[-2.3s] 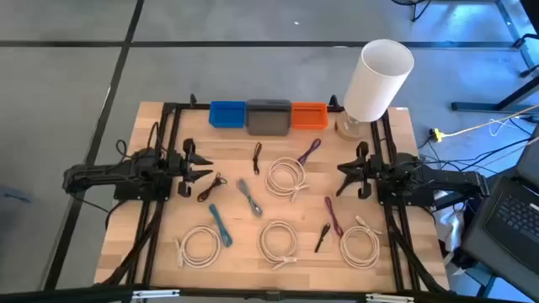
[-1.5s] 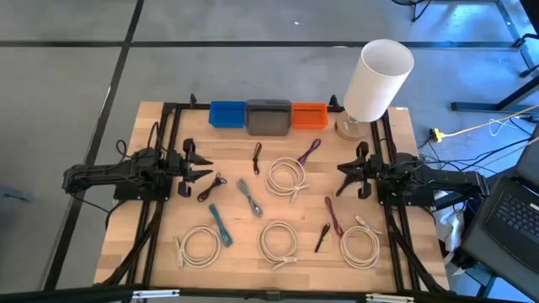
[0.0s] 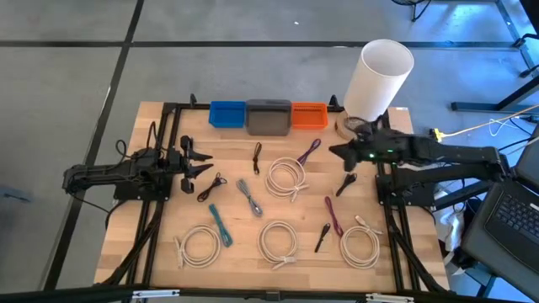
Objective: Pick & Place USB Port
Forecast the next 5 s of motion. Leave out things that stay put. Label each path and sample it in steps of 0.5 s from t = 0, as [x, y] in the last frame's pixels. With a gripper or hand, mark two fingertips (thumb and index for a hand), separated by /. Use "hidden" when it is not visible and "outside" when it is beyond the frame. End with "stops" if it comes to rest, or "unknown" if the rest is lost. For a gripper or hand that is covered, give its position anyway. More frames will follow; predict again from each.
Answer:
black bundled USB cable: [346, 183] [346, 183] [346, 183] [346, 184] [345, 184] [328, 173] hidden hidden hidden [310, 102] [310, 107]
robot's left gripper: [213, 158]/[214, 165] [207, 146]/[207, 151] [204, 137]/[205, 140] [206, 139]/[207, 142] [206, 139]/[207, 142] [207, 139]/[208, 142] [205, 136]/[206, 138] stops
robot's right gripper: [328, 150]/[328, 149] [340, 174]/[340, 174] [345, 179]/[350, 180] [344, 187]/[349, 188] [341, 187]/[345, 188] [319, 174]/[320, 174] [303, 131]/[303, 131] [288, 97]/[289, 96] [300, 101]/[301, 100] [311, 99]/[311, 98] [311, 109]/[312, 108]

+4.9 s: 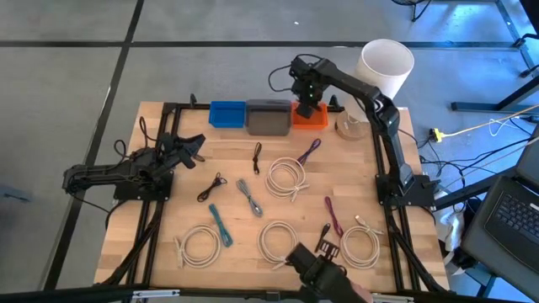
black bundled USB cable: [311, 105] [307, 114] [307, 117] [305, 117] hidden hidden [304, 117] stops
robot's right gripper: [311, 107]/[312, 106] [311, 117]/[311, 116] [311, 120]/[311, 119] [307, 122]/[311, 115] [300, 109]/[304, 102] [286, 154]/[288, 148] [275, 173]/[277, 164] [286, 187]/[288, 180] [289, 197]/[290, 190] [287, 196]/[287, 194] [278, 190]/[278, 188]

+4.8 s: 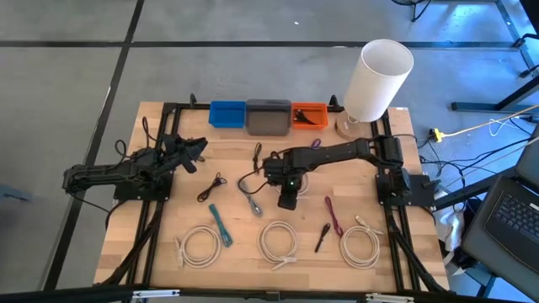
white coiled cable: [289, 178] hidden [263, 98] [264, 103] [266, 107] [268, 111] stops
robot's right gripper: [287, 197]/[287, 195] [259, 164]/[259, 162] [257, 112]/[258, 110] [261, 100]/[262, 99] [261, 113]/[261, 112] [261, 121]/[261, 120] [262, 125]/[262, 123] [260, 127]/[263, 120] [256, 110]/[260, 104] [277, 128]/[282, 122] [283, 152]/[289, 145]

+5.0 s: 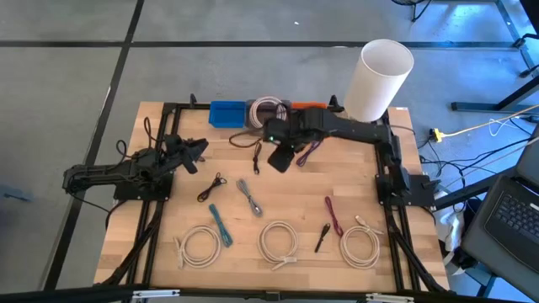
gray bundled USB cable: [249, 198] [249, 198] [249, 198] [249, 198] [249, 198] [249, 198] [250, 190] [249, 173] [240, 146] [230, 115] [229, 111]
robot's left gripper: [207, 140]/[209, 143] [215, 163]/[215, 167] [211, 197]/[210, 202] [225, 201]/[221, 208] [243, 190]/[237, 196] [248, 190]/[243, 195] [243, 186]/[243, 187] [245, 168]/[245, 169] [234, 146]/[234, 147] [225, 117]/[225, 117] [224, 100]/[224, 101]
robot's right gripper: [283, 152]/[289, 145] [283, 161]/[289, 154] [277, 150]/[283, 144] [277, 148]/[282, 142] [286, 144]/[292, 137] [290, 139]/[295, 132] [297, 126]/[303, 119] [315, 128]/[322, 121] [337, 145]/[342, 139] [342, 144]/[346, 139] [343, 139]/[347, 135]

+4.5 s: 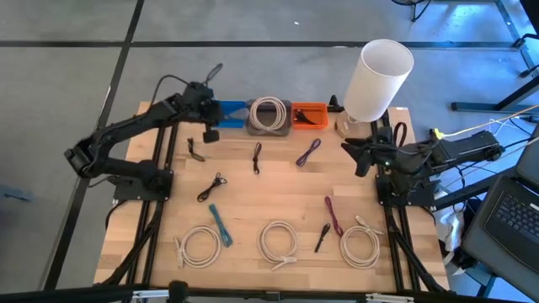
gray bundled USB cable: [230, 115] [229, 111] [228, 106] [222, 105] [223, 108] [226, 109] stops
hand on the left: outside outside outside [172, 281]/[169, 268] [179, 280]/[177, 267] [186, 275]/[183, 264] [191, 272]/[187, 259] [192, 270]/[186, 257] outside outside outside
robot's left gripper: [225, 117]/[225, 117] [224, 100]/[224, 101] [224, 106]/[224, 107] [213, 105]/[212, 105] [217, 102]/[217, 103] [222, 101]/[222, 102] [221, 106]/[221, 107] [215, 101]/[214, 108] [217, 115]/[220, 122] [215, 142]/[216, 149] [207, 179]/[207, 186]

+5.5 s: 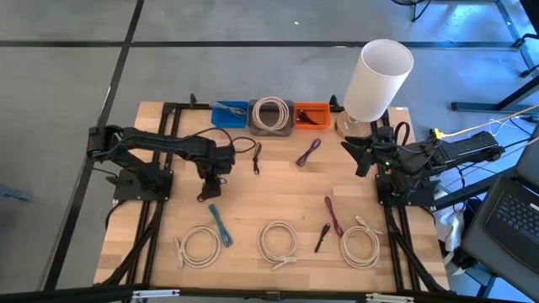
black looped USB cable: [211, 187] [211, 187] [209, 185] [219, 178] [262, 137] [282, 126] [290, 121] [291, 121] stops
robot's left gripper: [214, 180]/[215, 188] [214, 177]/[216, 185] [213, 181]/[214, 187] [225, 178]/[225, 180] [265, 127]/[265, 128] [287, 119]/[286, 120] [295, 120]/[294, 122] [295, 122]/[294, 124] [294, 127]/[294, 128] [295, 130]/[294, 131] [288, 115]/[285, 121]
robot's right gripper: [342, 143]/[345, 138] [342, 143]/[345, 138] [342, 143]/[345, 138] [342, 142]/[345, 138] [331, 138]/[334, 133] [310, 132]/[314, 126] [291, 135]/[294, 129] [286, 132]/[289, 125] [287, 128]/[289, 123] [288, 126]/[289, 124] [301, 117]/[301, 117]

